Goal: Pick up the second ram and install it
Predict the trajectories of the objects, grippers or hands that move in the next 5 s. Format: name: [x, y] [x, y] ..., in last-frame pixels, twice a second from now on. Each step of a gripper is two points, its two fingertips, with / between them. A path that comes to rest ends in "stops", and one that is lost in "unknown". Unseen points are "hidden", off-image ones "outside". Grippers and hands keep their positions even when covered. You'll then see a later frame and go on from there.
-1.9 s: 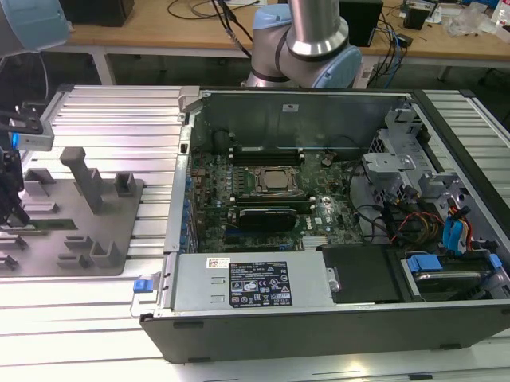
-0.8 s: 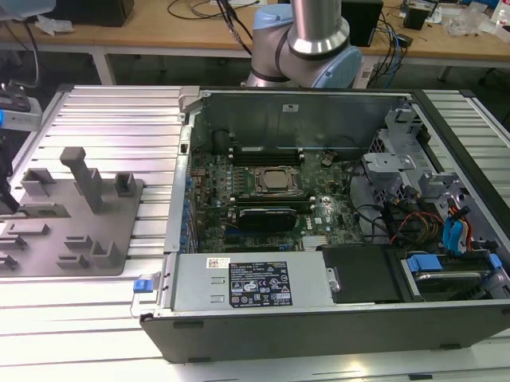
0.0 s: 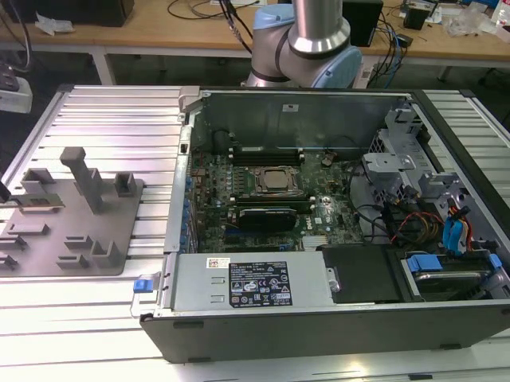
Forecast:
green RAM stick: [10, 201] [7, 195] [4, 189] [2, 185] [1, 181] [0, 177] [0, 170] [0, 163] [0, 157] [0, 150] [0, 144]
gripper: [4, 208]/[4, 208] outside outside outside outside outside outside outside outside stops

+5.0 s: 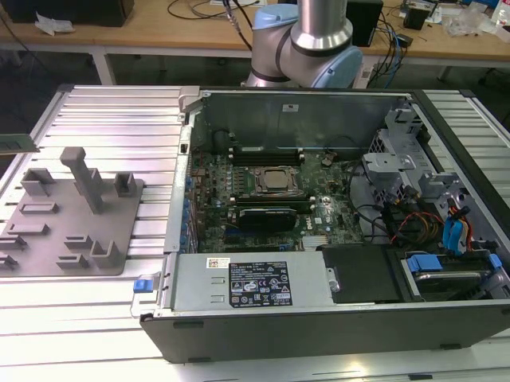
green RAM stick: [0, 144] [1, 145] [27, 145] [60, 145] [94, 145] [129, 146] [165, 148] [200, 149] [236, 151] [262, 153] [272, 157]
gripper: outside outside [25, 152]/[25, 152] [49, 152]/[49, 152] [88, 152]/[88, 152] [133, 152]/[133, 152] [173, 152]/[173, 152] [200, 153]/[200, 153] [228, 156]/[228, 156] [260, 158]/[260, 158] [280, 158]/[280, 158]

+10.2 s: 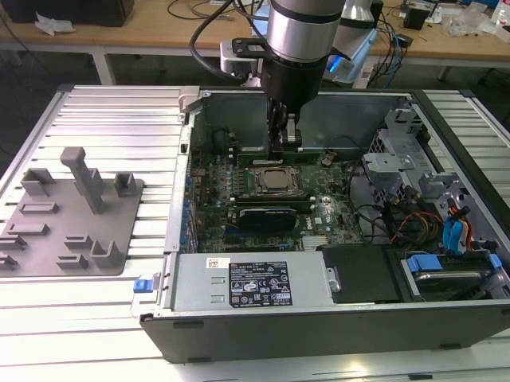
green RAM stick: [277, 160] [277, 162] [276, 166] [276, 172] [275, 177] [275, 179] [275, 182] [275, 186] [275, 187] stops
gripper: [271, 166]/[271, 166] [270, 165]/[270, 165] [269, 172]/[269, 172] [269, 177]/[269, 177] [268, 183]/[268, 183] [268, 184]/[268, 184] [267, 189]/[267, 189] [267, 191]/[267, 191] [267, 193]/[267, 193] [267, 196]/[267, 196] [267, 197]/[267, 197]

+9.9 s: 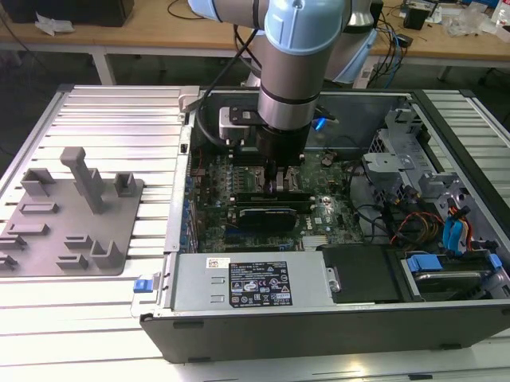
gripper: [266, 204]/[266, 204] [266, 201]/[267, 207] [267, 195]/[268, 202] [267, 195]/[268, 201] [268, 197]/[268, 197] [275, 197]/[275, 197] [275, 197]/[275, 197] [275, 197]/[275, 197] [278, 197]/[278, 197] [290, 197]/[290, 197] [303, 197]/[303, 197]

